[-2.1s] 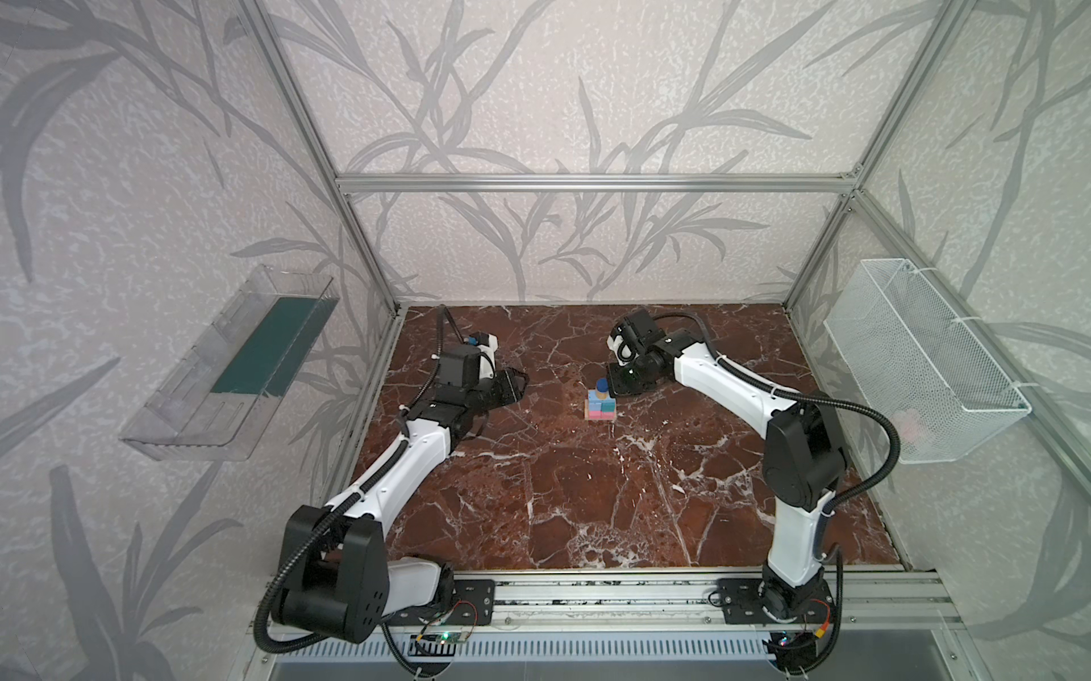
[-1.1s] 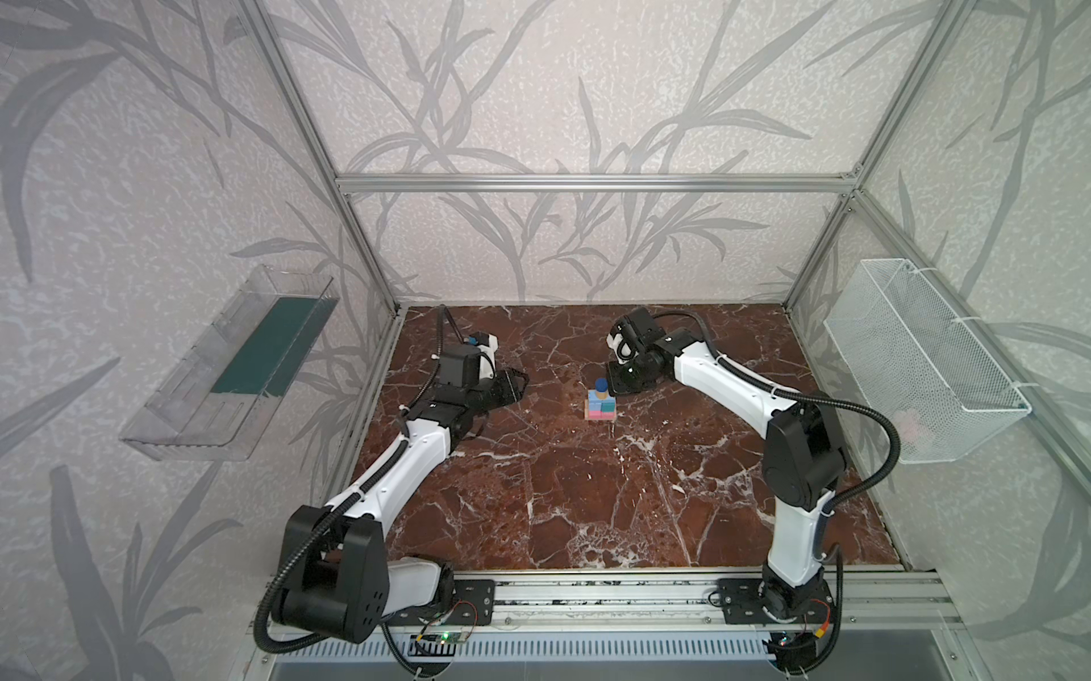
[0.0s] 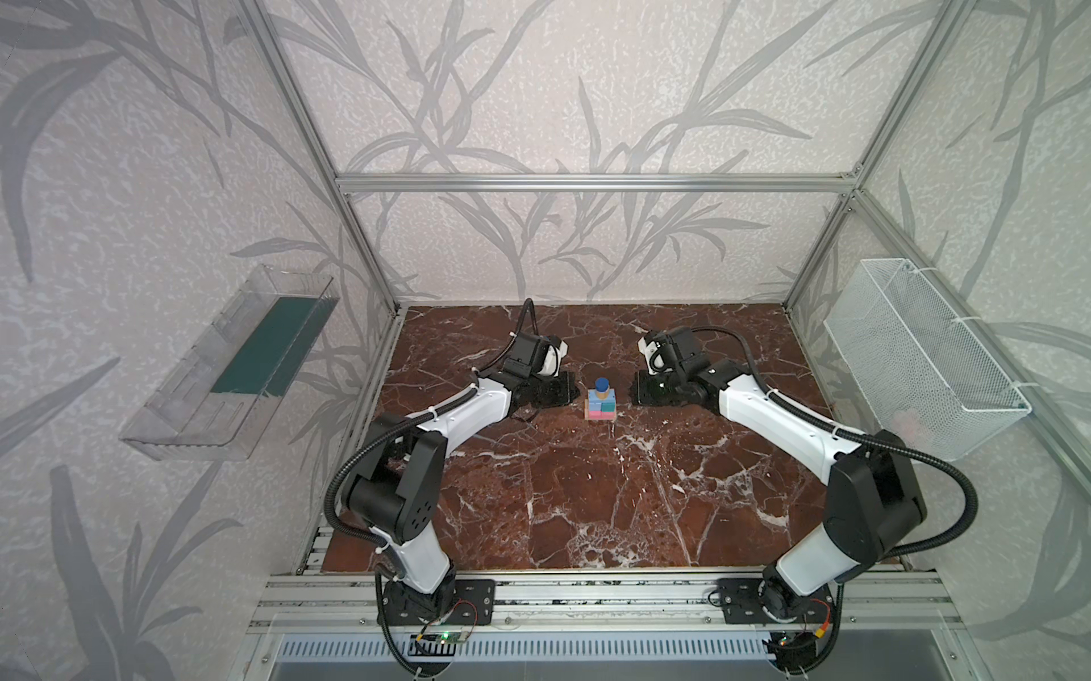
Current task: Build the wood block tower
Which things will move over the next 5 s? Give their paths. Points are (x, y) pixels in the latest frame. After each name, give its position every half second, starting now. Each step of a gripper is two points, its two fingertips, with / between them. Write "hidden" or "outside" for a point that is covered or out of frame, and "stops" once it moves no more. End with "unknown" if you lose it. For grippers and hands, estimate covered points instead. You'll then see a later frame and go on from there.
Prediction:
robot's left gripper: (583, 392)/(583, 392) (589, 392)/(589, 392) (592, 386)/(592, 386) (597, 384)/(597, 384) (598, 385)/(598, 385) (599, 387)/(599, 387) (595, 387)/(595, 387) (576, 369)/(576, 369) (489, 379)/(520, 378) (435, 411)/(479, 403) (423, 411)/(467, 402)
robot's right gripper: (629, 393)/(629, 393) (629, 392)/(630, 392) (630, 395)/(630, 395) (630, 395)/(631, 395) (630, 395)/(631, 395) (629, 395)/(630, 395) (631, 398)/(632, 398) (651, 386)/(651, 386) (683, 389)/(721, 396) (704, 414)/(748, 412) (700, 409)/(743, 404)

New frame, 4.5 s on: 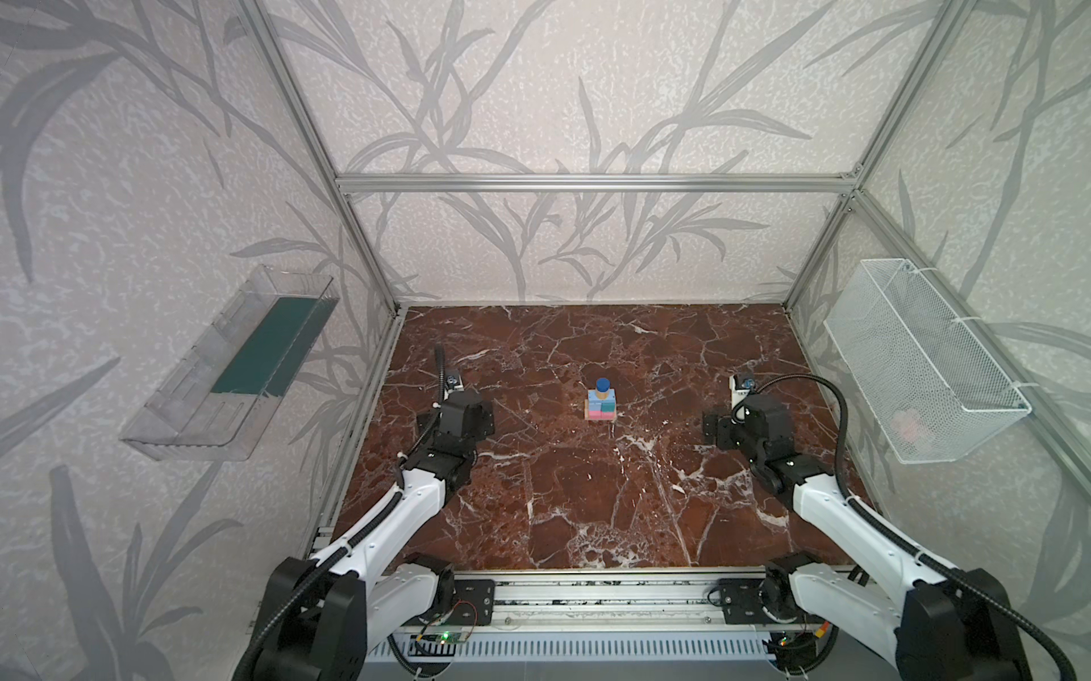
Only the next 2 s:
robot's right gripper: (704, 414)/(748, 412) (700, 409)/(743, 404) (700, 402)/(741, 397) stops

